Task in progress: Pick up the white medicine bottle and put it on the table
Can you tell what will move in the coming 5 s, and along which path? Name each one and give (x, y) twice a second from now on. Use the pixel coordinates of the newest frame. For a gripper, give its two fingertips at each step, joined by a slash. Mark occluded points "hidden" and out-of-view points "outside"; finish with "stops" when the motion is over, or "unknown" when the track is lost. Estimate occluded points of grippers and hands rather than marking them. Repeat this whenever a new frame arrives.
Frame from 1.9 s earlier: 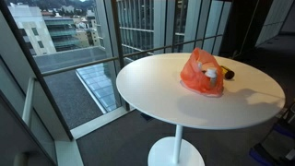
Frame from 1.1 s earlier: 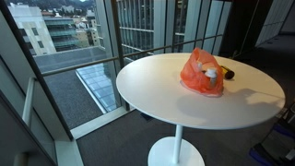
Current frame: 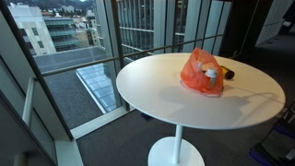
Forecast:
gripper: outside/(283, 35) (281, 34)/(264, 38) (275, 35)/(259, 39) (253, 49)/(241, 52) (241, 56)/(230, 60) (237, 57)/(226, 61) (225, 61)/(215, 65) (216, 65)/(206, 69) (212, 68)/(203, 72) (212, 69)/(203, 73) (214, 68)/(206, 73)

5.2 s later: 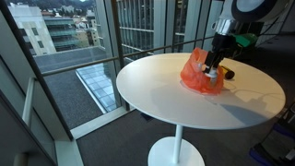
white medicine bottle: (210, 79) (211, 78) (211, 70) (217, 57) (231, 48) (245, 55) (246, 68) (246, 75) stops
gripper: (214, 69)/(207, 73) (212, 70)/(208, 72) (212, 64)/(208, 66) (218, 49)/(214, 50) (235, 39)/(230, 40) (250, 47)/(245, 48) (249, 61)/(244, 62) (249, 69)/(244, 70) (251, 60)/(240, 63) (246, 54)/(236, 57) (254, 44)/(244, 45)

